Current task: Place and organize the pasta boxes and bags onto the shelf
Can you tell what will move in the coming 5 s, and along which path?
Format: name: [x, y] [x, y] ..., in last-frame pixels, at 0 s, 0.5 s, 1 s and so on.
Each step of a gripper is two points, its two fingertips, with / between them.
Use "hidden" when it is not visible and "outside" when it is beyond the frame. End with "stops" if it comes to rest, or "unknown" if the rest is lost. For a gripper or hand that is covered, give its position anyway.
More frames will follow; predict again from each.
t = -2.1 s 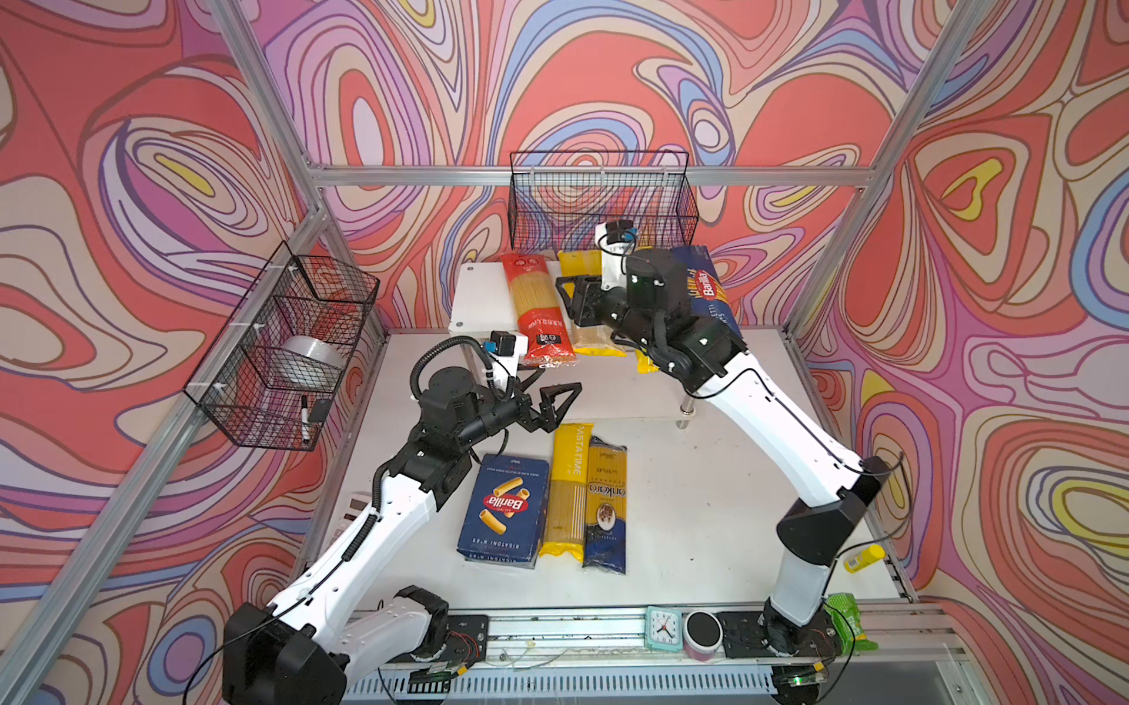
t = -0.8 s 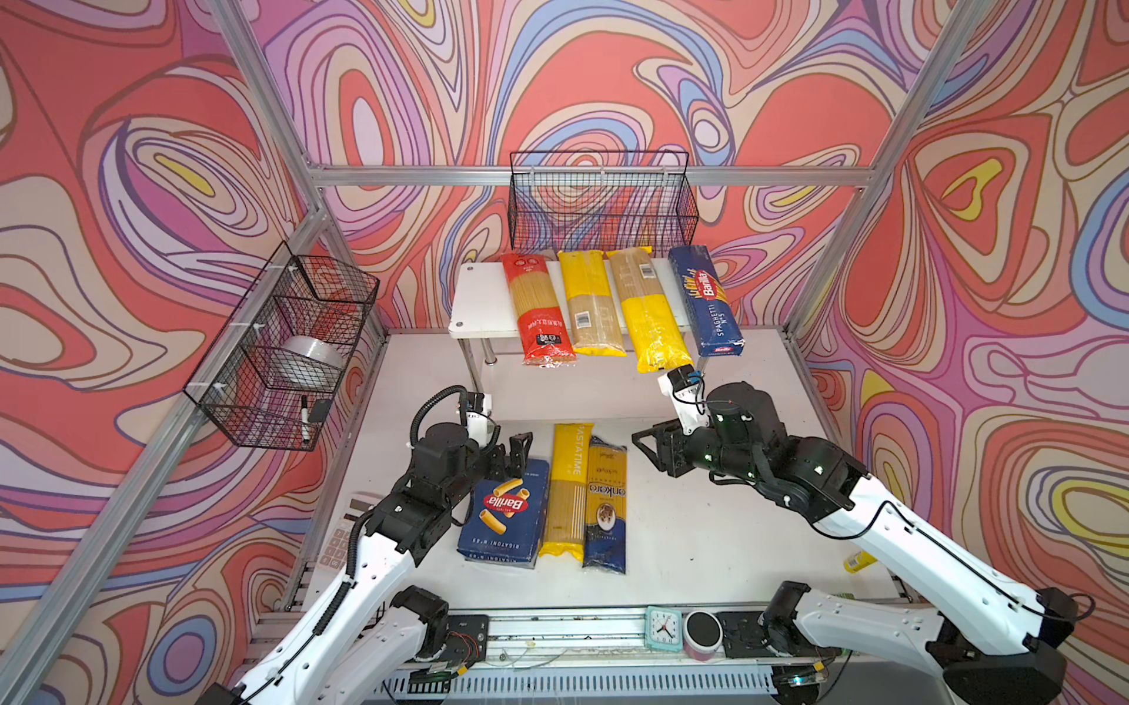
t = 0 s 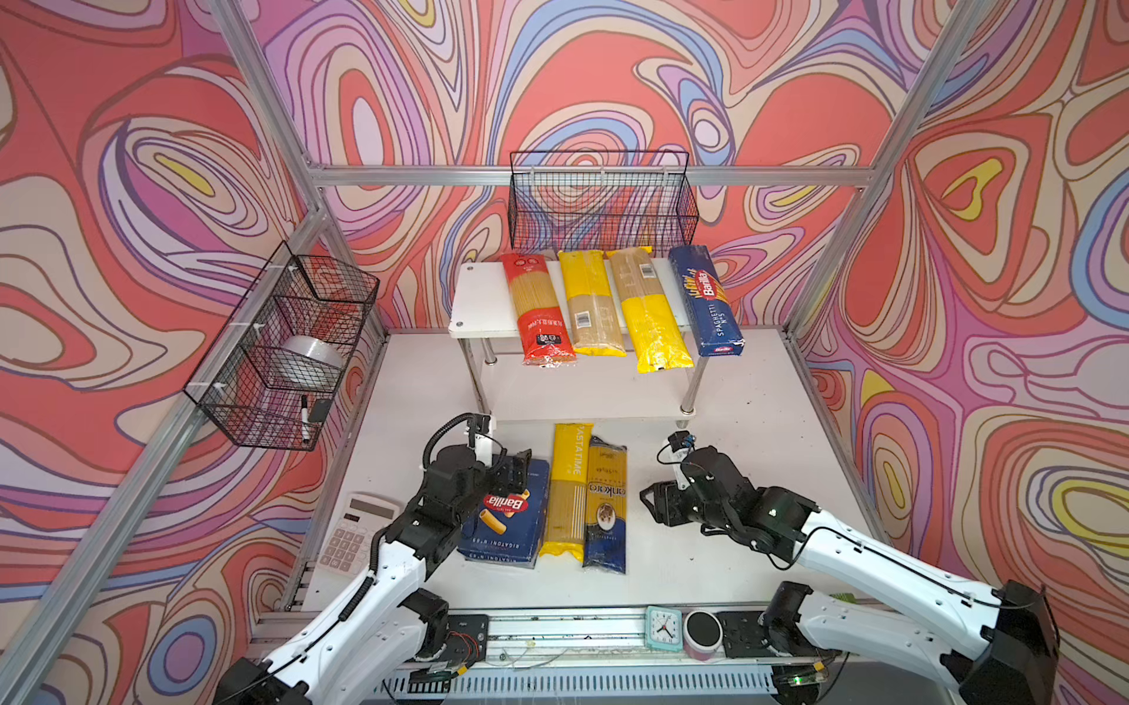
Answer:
robot's right gripper: [641, 495]/[664, 491] [630, 498]/[656, 494] [610, 489]/[640, 483] [605, 496]/[635, 488] [610, 491]/[642, 488] [600, 497]/[635, 492] [592, 510]/[628, 503] [603, 512]/[641, 508] [614, 509]/[655, 499] [606, 519]/[644, 505] [604, 520]/[642, 508]

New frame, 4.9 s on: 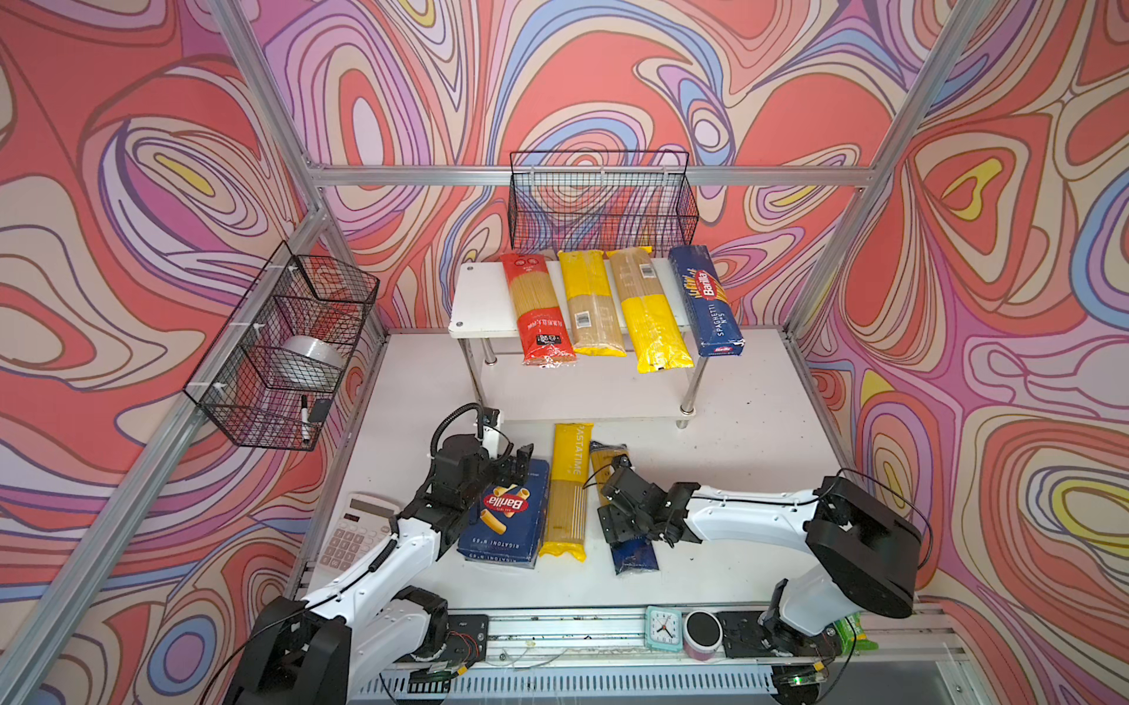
dark blue and gold spaghetti bag: [623, 506] [624, 505] [628, 504] [639, 505] [656, 498] [666, 480] [663, 450] [668, 434] [662, 412] [662, 402] [659, 393]
robot's right gripper: [603, 522]/[641, 508] [609, 516]/[640, 508] [617, 514]/[638, 510] [630, 514]/[642, 512] [648, 501]/[659, 500] [660, 490]/[670, 490] [660, 455]/[670, 455] [661, 441]/[671, 441] [655, 421]/[664, 421] [657, 411]/[666, 411] [657, 399]/[666, 399]

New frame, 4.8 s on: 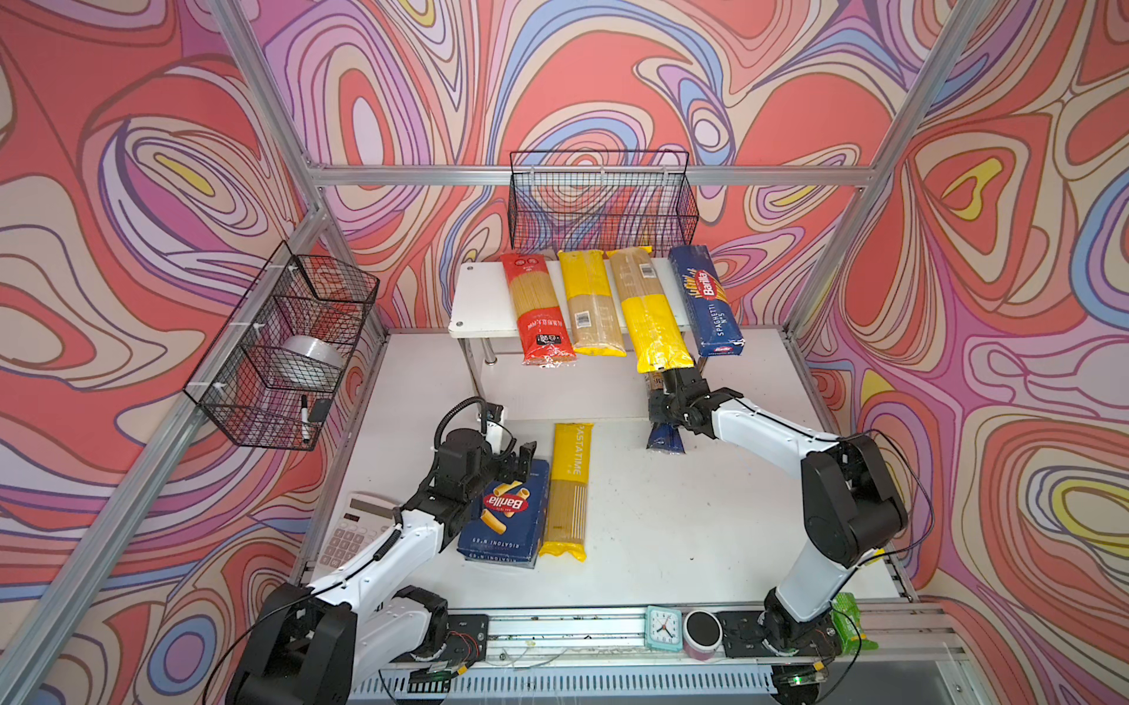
dark blue and gold spaghetti bag: [660, 395] [658, 390] [656, 390] [656, 390] [656, 390] [656, 390] [655, 385] [653, 380] stops
robot's right gripper: [657, 403]/[665, 403] [653, 396]/[666, 396] [648, 397]/[673, 398] [668, 432]/[695, 436] [661, 464]/[688, 473] [647, 454]/[672, 463] [641, 445]/[665, 454] [635, 436]/[659, 446] [631, 425]/[655, 435] [631, 427]/[656, 435] [606, 469]/[633, 467]

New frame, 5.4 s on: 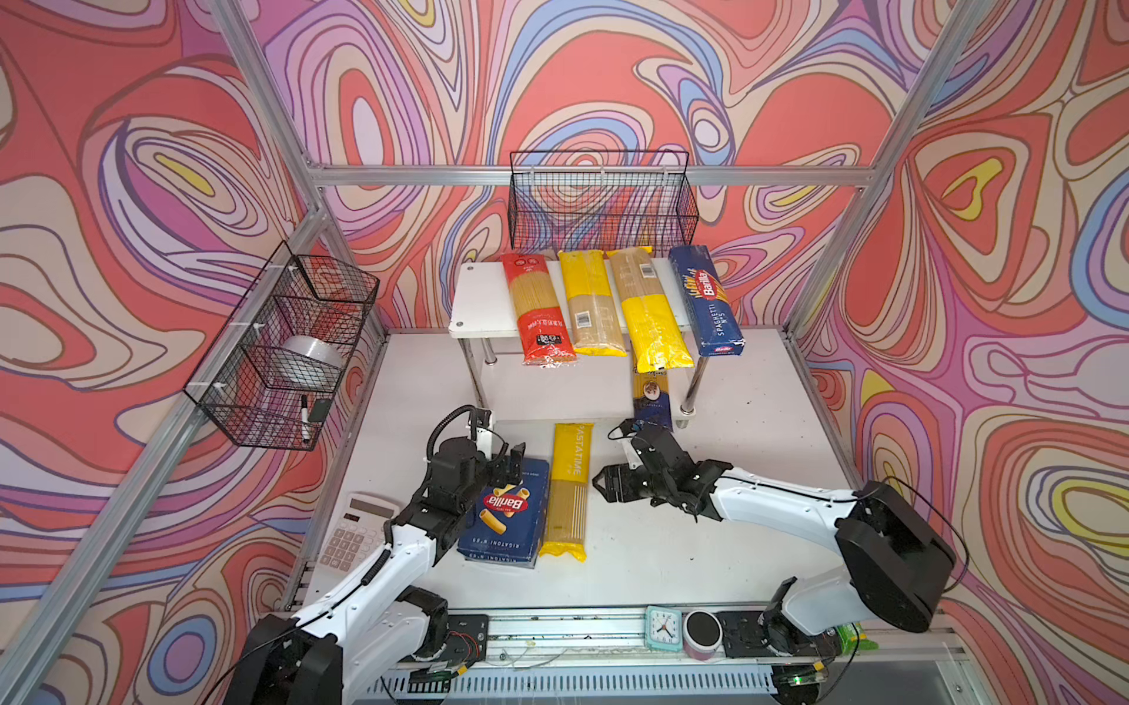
robot's right gripper: [593, 483]/[621, 478] [559, 511]/[591, 499] [559, 506]/[593, 497] [552, 516]/[587, 503] [567, 519]/[603, 508] [592, 522]/[629, 502] [586, 524]/[618, 498] [575, 522]/[606, 497] [577, 517]/[606, 498] [575, 517]/[595, 505] [581, 514]/[593, 509]

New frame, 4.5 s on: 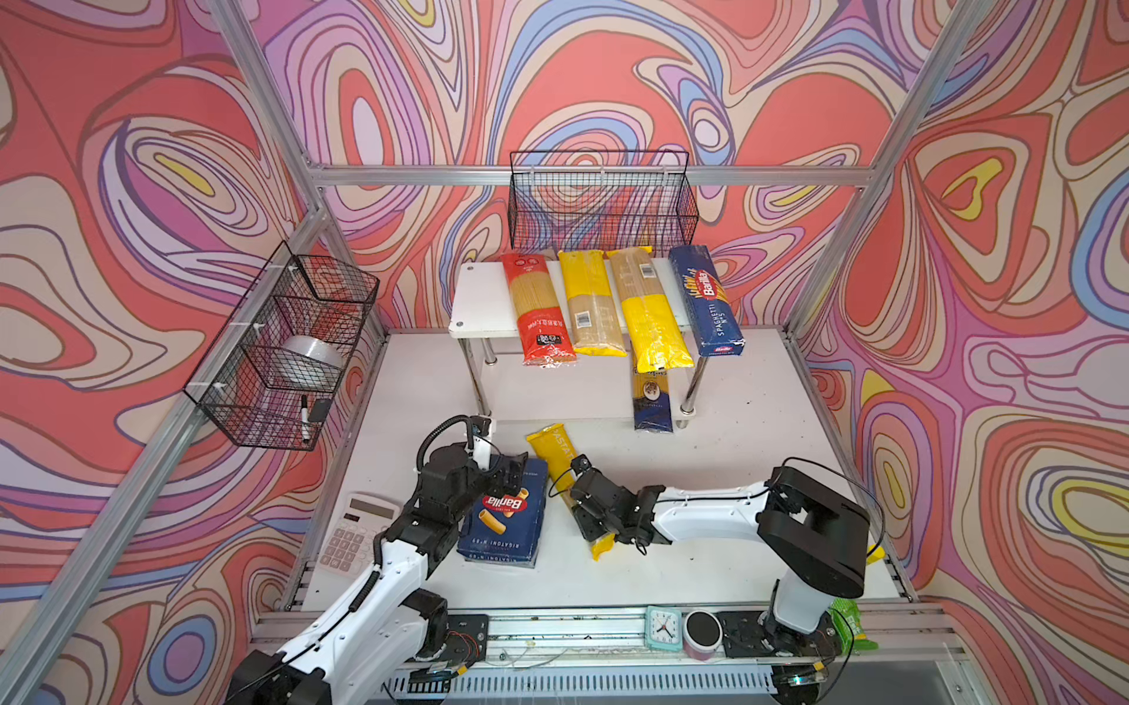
yellow spaghetti bag: [577, 488] [584, 491] [594, 493] [600, 485] [604, 469] [605, 443] [612, 423] [613, 410] [611, 400] stops
robot's right gripper: [575, 516]/[594, 505] [582, 515]/[594, 509] [598, 516]/[607, 512] [602, 509]/[610, 506] [609, 493]/[617, 490] [608, 462]/[616, 461] [613, 449]/[620, 448] [608, 435]/[615, 435] [608, 426]/[616, 426] [608, 418]/[615, 418] [606, 413]/[615, 413]

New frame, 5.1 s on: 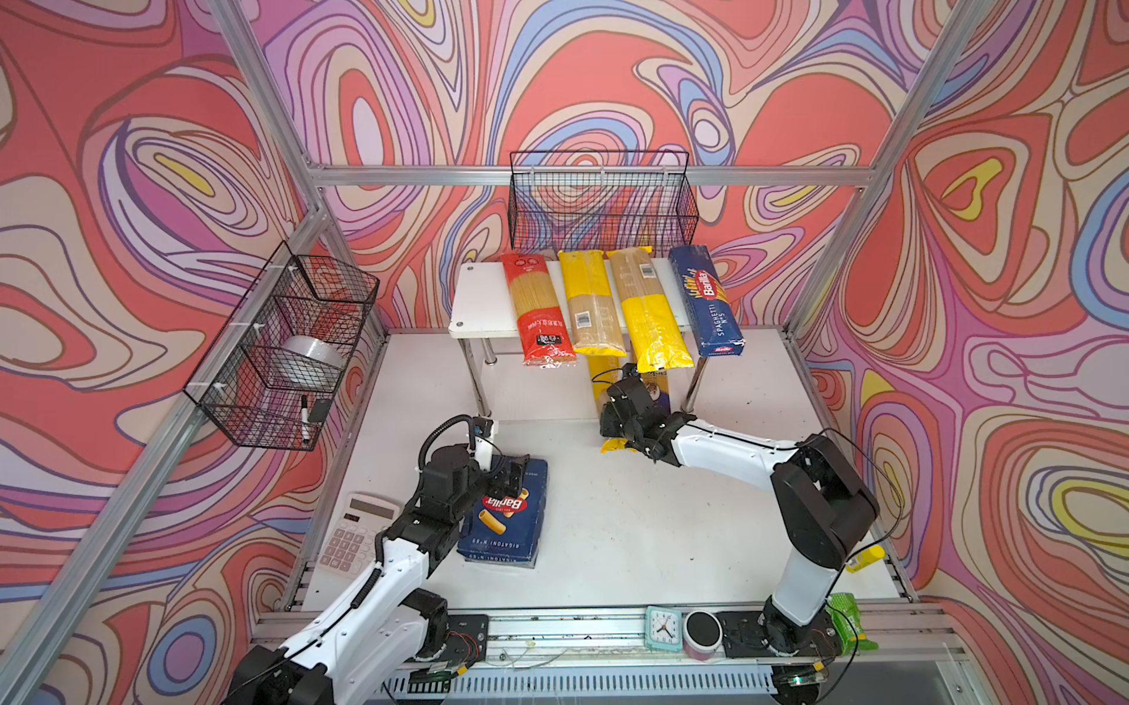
robot's left gripper: [485, 444]/[527, 457] [485, 444]/[527, 457] [485, 444]/[527, 457] [485, 444]/[527, 457] [484, 443]/[526, 456] [483, 444]/[526, 456] [483, 444]/[526, 457] [480, 445]/[523, 456] [485, 441]/[527, 447] [472, 474]/[515, 470] [479, 489]/[520, 482]
robot's right gripper: [605, 411]/[616, 412] [609, 396]/[627, 397] [630, 435]/[639, 435] [623, 475]/[630, 474] [595, 483]/[602, 481] [580, 468]/[586, 467] [575, 453]/[581, 452] [578, 456]/[588, 453] [591, 494]/[603, 487] [605, 506]/[618, 499] [605, 514]/[619, 507]

